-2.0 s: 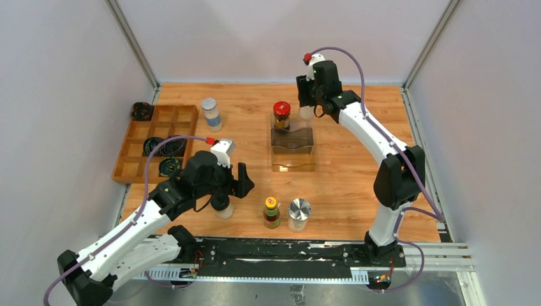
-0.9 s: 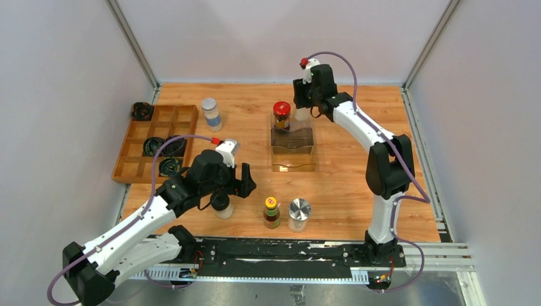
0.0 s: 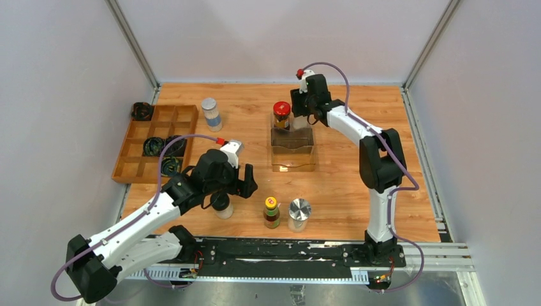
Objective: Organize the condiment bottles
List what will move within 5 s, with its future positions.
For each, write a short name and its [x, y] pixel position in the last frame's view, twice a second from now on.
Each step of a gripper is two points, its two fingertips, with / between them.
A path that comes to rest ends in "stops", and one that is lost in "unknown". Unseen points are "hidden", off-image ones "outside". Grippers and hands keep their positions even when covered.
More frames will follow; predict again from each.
robot's left gripper: [237, 179]/[257, 186] [238, 179]/[258, 186] [239, 179]/[259, 186] [237, 164]/[260, 172] [234, 136]/[259, 141] [217, 117]/[242, 117] [199, 109]/[223, 105] [199, 112]/[221, 109] [198, 105]/[220, 102] [199, 106]/[219, 103] [203, 106]/[218, 104]
robot's right gripper: [293, 110]/[304, 107] [292, 113]/[302, 110] [291, 120]/[308, 116] [299, 112]/[319, 108] [314, 123]/[335, 119] [318, 148]/[339, 144] [315, 151]/[336, 148] [313, 153]/[333, 149] stops

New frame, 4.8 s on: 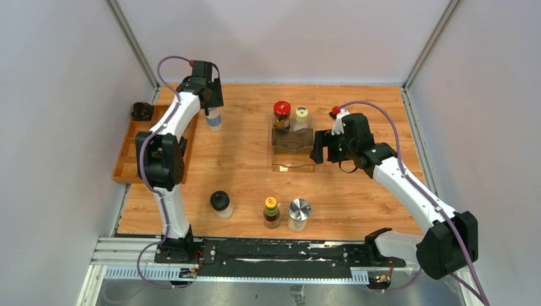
white jar with blue label: [211, 114] [216, 119] [223, 117] [235, 111] [254, 114] [272, 119] [277, 121] [281, 125] [282, 129] stops
robot's left gripper: [202, 106]/[218, 104] [206, 109]/[221, 107] [208, 106]/[224, 105] [224, 97]/[241, 98] [243, 88]/[261, 92] [264, 100]/[281, 105] [273, 104]/[289, 110] [274, 111]/[289, 117] [277, 111]/[291, 117] [276, 114]/[291, 120] [276, 118]/[291, 124]
robot's right gripper: [311, 155]/[330, 152] [311, 158]/[330, 155] [312, 157]/[331, 153] [316, 158]/[336, 154] [321, 160]/[341, 156] [324, 162]/[345, 158] [324, 162]/[344, 158] [324, 165]/[344, 161] stops

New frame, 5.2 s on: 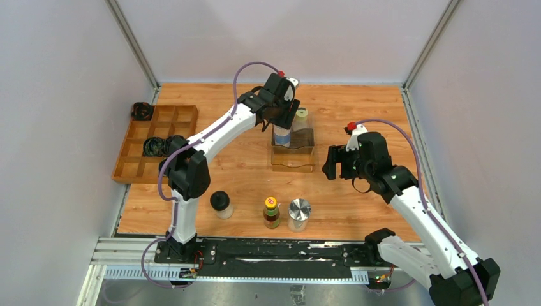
robot's left gripper: [277, 119]/[291, 124] [276, 120]/[291, 126] [276, 121]/[292, 128] [272, 118]/[290, 125] [248, 136]/[273, 145] [234, 166]/[257, 177] [240, 178]/[262, 191] [259, 194]/[283, 211] [260, 190]/[286, 206] [261, 188]/[279, 208] [265, 193]/[280, 216]
robot's right gripper: [323, 168]/[344, 165] [323, 169]/[343, 165] [322, 169]/[343, 165] [322, 169]/[343, 165] [328, 175]/[349, 171] [337, 192]/[358, 188] [330, 200]/[350, 195] [316, 210]/[334, 199] [307, 221]/[324, 203] [295, 216]/[313, 199] [287, 215]/[305, 198]

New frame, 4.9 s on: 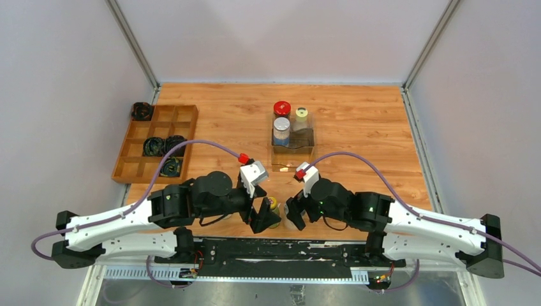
clear jar with shiny metal lid: [293, 214] hidden hidden hidden hidden [358, 168] [362, 140] [356, 114] [332, 96] [313, 103] [312, 123]
robot's left gripper: [266, 194]/[281, 217] [262, 193]/[277, 216] [261, 194]/[275, 217] [259, 195]/[274, 217] [260, 196]/[275, 218] [262, 199]/[276, 221] [261, 200]/[275, 222] [265, 203]/[279, 225] stops
robot's right gripper: [287, 215]/[305, 197] [287, 216]/[303, 200] [284, 214]/[298, 199] [291, 201]/[307, 186] [319, 185]/[338, 173] [347, 163]/[370, 159] [357, 130]/[379, 132] [356, 97]/[376, 101] [331, 77]/[351, 78] [303, 93]/[323, 90] [304, 111]/[323, 108]

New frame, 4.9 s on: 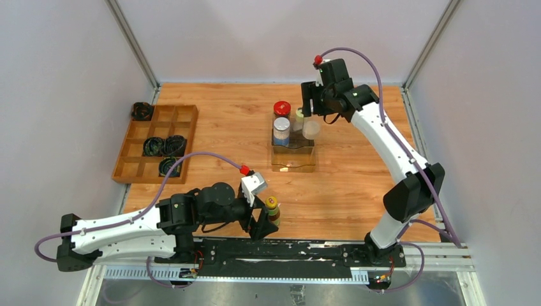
clear jar with shiny metal lid: [313, 123] [309, 123] [305, 126] [302, 129] stops
robot's left gripper: [265, 206]/[278, 227] [265, 206]/[279, 227] [265, 207]/[279, 228] [266, 208]/[279, 229] [266, 208]/[280, 229] [266, 209]/[280, 230] [266, 210]/[280, 230] [268, 211]/[281, 231] [269, 203]/[283, 224] [261, 181]/[280, 201] [224, 165]/[250, 176]
robot's right gripper: [304, 111]/[324, 108] [301, 113]/[320, 110] [295, 115]/[313, 111] [293, 120]/[311, 116] [293, 126]/[310, 122] [293, 130]/[311, 126] [293, 130]/[311, 126] [294, 130]/[315, 125] [310, 123]/[334, 118] [307, 175]/[326, 162] [289, 213]/[303, 194]

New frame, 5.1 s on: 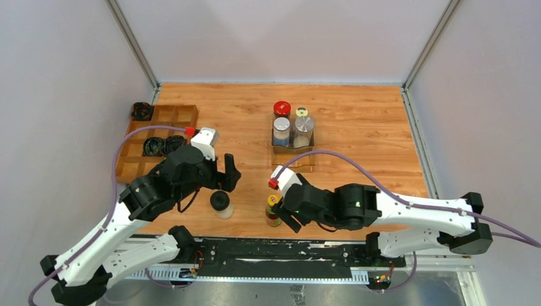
white shaker with black cap: [221, 205] [221, 205] [221, 205] [221, 205] [221, 205] [221, 205] [221, 205] [222, 204] [223, 203] [224, 201] [232, 194]
robot's left gripper: [216, 167]/[241, 174] [218, 184]/[242, 189] [219, 186]/[242, 191] [220, 187]/[243, 192] [220, 187]/[243, 192] [211, 189]/[236, 189] [209, 196]/[234, 194] [208, 205]/[233, 202] [212, 204]/[230, 202] [214, 201]/[232, 200] [224, 189]/[242, 191]
robot's right gripper: [285, 215]/[298, 196] [275, 207]/[288, 190] [266, 206]/[278, 190] [267, 191]/[281, 177] [275, 157]/[287, 147] [284, 173]/[295, 163] [286, 181]/[297, 170] stops

